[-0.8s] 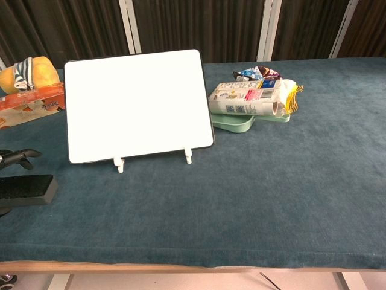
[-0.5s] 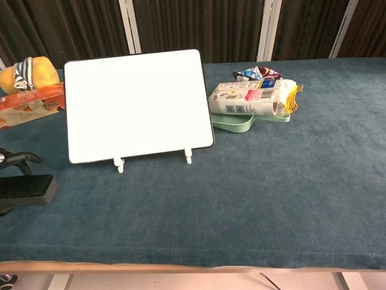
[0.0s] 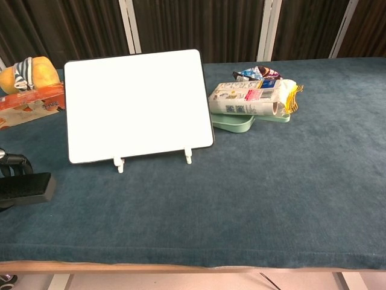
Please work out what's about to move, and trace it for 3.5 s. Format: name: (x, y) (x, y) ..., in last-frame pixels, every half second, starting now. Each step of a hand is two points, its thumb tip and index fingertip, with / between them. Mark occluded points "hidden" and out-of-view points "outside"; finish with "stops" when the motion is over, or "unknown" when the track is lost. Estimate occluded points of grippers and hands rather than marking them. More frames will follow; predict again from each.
black whiteboard eraser: (18, 189) (31, 120) (77, 94) (97, 86) (100, 90) (103, 93) stops
five-fingered robot hand: (11, 205)/(30, 174) (31, 139)/(37, 103) (77, 110)/(79, 78) (97, 100)/(99, 71) (102, 104)/(102, 75) (109, 107)/(104, 72) (110, 108)/(102, 53) (107, 109)/(97, 38)

